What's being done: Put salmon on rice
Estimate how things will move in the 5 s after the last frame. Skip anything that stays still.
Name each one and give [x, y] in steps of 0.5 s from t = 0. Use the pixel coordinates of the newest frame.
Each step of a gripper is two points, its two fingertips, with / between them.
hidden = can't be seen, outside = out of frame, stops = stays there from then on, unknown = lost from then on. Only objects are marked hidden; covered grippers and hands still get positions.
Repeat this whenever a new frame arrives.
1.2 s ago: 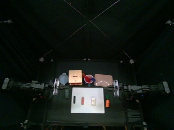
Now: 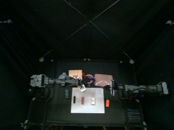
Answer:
salmon slice: [83, 101] [83, 101] [83, 101] [83, 101] [82, 100] [82, 100] [86, 101] [90, 102] [92, 101] stops
robot's left gripper: [84, 88]/[84, 88] [81, 87]/[82, 88] [79, 96]/[85, 98] [80, 99]/[86, 100] [80, 100]/[86, 101] [81, 101]/[85, 102] [84, 101]/[88, 102] [89, 101]/[93, 102] [91, 100]/[96, 101] stops
robot's right gripper: [103, 88]/[103, 88] [103, 87]/[103, 87] [104, 84]/[104, 84] [104, 84]/[104, 84] [104, 84]/[104, 84] [104, 84]/[104, 84] [105, 85]/[105, 84] [105, 84]/[105, 84] stops

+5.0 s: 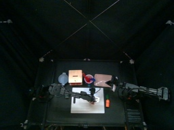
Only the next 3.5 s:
robot's left gripper: [92, 100]/[96, 101] [91, 100]/[97, 101] [91, 100]/[97, 101] [91, 99]/[97, 100] [89, 92]/[94, 96] [84, 88]/[87, 94] [77, 90]/[78, 97] [73, 93]/[71, 100]
robot's right gripper: [106, 83]/[106, 83] [106, 83]/[106, 83] [106, 83]/[106, 83] [106, 83]/[106, 83] [106, 83]/[106, 83] [106, 85]/[106, 84] [104, 88]/[104, 88] [104, 88]/[104, 88]

